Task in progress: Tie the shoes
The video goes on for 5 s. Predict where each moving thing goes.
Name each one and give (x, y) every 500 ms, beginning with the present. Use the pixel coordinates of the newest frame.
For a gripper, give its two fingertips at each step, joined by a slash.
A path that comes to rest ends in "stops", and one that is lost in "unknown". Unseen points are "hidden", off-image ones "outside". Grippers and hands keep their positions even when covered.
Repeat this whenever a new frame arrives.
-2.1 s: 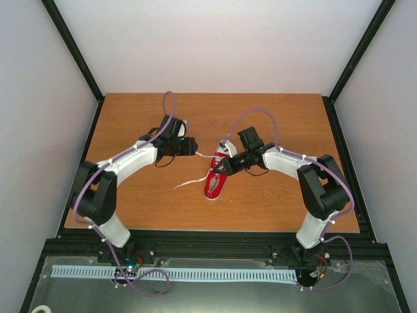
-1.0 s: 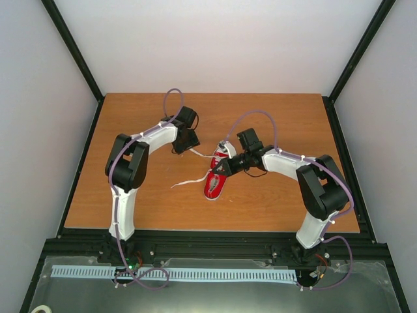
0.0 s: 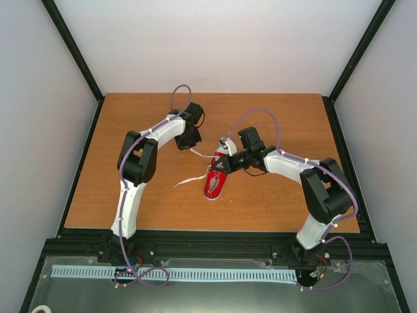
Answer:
white shoelace: (206, 166) (208, 167) (210, 169) (212, 170) stops
robot's left gripper: (189, 147)/(189, 147) (187, 147)/(187, 147) (204, 169)/(204, 169) (225, 182)/(225, 182) (207, 174)/(221, 173) (208, 160)/(218, 160) (207, 163)/(215, 160) (208, 166)/(217, 161) (209, 168)/(219, 161) stops
robot's right gripper: (212, 168)/(212, 168) (216, 166)/(216, 166) (217, 161)/(218, 161) (218, 163)/(218, 163) (217, 161)/(218, 161) (217, 165)/(217, 165) stops

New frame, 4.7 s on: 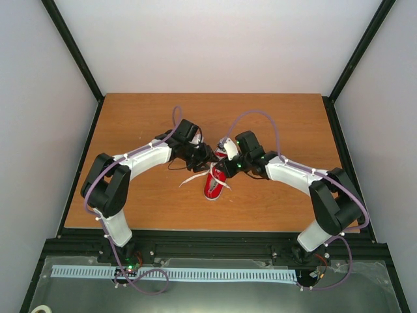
robot's left gripper: (210, 168)/(219, 161) (214, 166)/(216, 164) (215, 166)/(215, 166) (214, 167)/(214, 167) (214, 168)/(214, 168) (212, 172)/(212, 172) (203, 184)/(207, 183) (202, 172)/(211, 170) (201, 167)/(213, 165) (208, 169)/(214, 167) (211, 170)/(211, 170)
robot's right gripper: (216, 166)/(216, 166) (214, 168)/(214, 167) (212, 172)/(221, 165) (218, 183)/(225, 179) (220, 180)/(220, 180) (234, 185)/(235, 185) (228, 174)/(228, 174) (226, 175)/(226, 175) (227, 176)/(227, 176) (227, 177)/(227, 176) (225, 173)/(225, 173)

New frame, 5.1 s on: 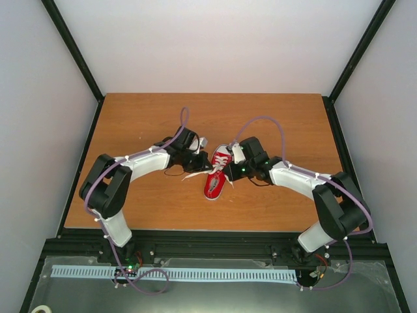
robot's left gripper: (212, 168)/(212, 168) (213, 166)/(213, 166) (217, 168)/(217, 168) (213, 171)/(217, 171) (204, 157)/(214, 156) (206, 173)/(213, 171) (206, 172)/(213, 170) (207, 164)/(212, 164) (210, 169)/(213, 169) (213, 168)/(216, 167) (214, 169)/(217, 168)

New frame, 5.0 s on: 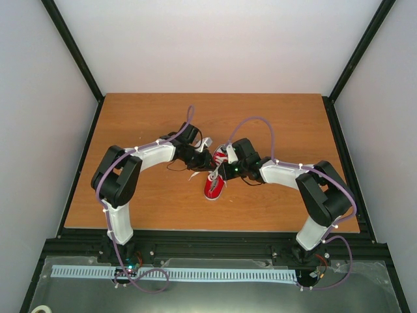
robot's right gripper: (217, 171)/(218, 171) (218, 171)/(219, 171) (219, 172)/(219, 172) (219, 172)/(219, 172) (219, 170)/(219, 170) (217, 170)/(217, 170) (219, 169)/(223, 169) (219, 167)/(229, 165) (216, 172)/(220, 171) (218, 164)/(219, 164) (225, 163)/(225, 163)

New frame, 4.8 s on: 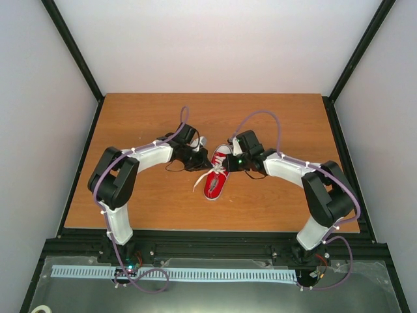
robot's right gripper: (223, 164)/(224, 164) (226, 164)/(226, 164) (226, 159)/(227, 159) (228, 153)/(229, 153) (227, 152)/(228, 152) (226, 157)/(236, 156) (226, 169)/(232, 167) (220, 169)/(225, 166) (220, 170)/(224, 168) (225, 171)/(226, 171) (230, 179)/(231, 179)

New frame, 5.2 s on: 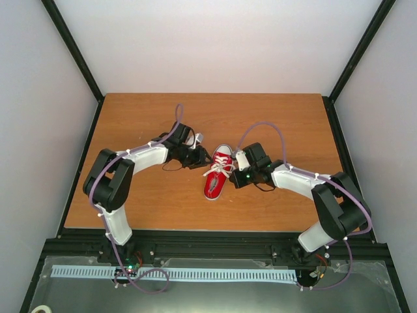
robot's left gripper: (206, 164)/(212, 162) (208, 165)/(213, 163) (212, 166)/(215, 165) (211, 164)/(215, 163) (214, 167)/(216, 166) (214, 170)/(218, 169) (216, 169)/(216, 169) (215, 163)/(215, 163) (214, 163)/(214, 163) (214, 163)/(214, 163) (211, 166)/(211, 166)
robot's right gripper: (230, 179)/(231, 179) (231, 182)/(232, 182) (231, 181)/(231, 181) (230, 181)/(231, 181) (230, 181)/(230, 181) (230, 181)/(230, 181) (229, 183)/(234, 182) (233, 172)/(244, 175) (229, 169)/(238, 173) (228, 169)/(234, 172) (231, 169)/(232, 169)

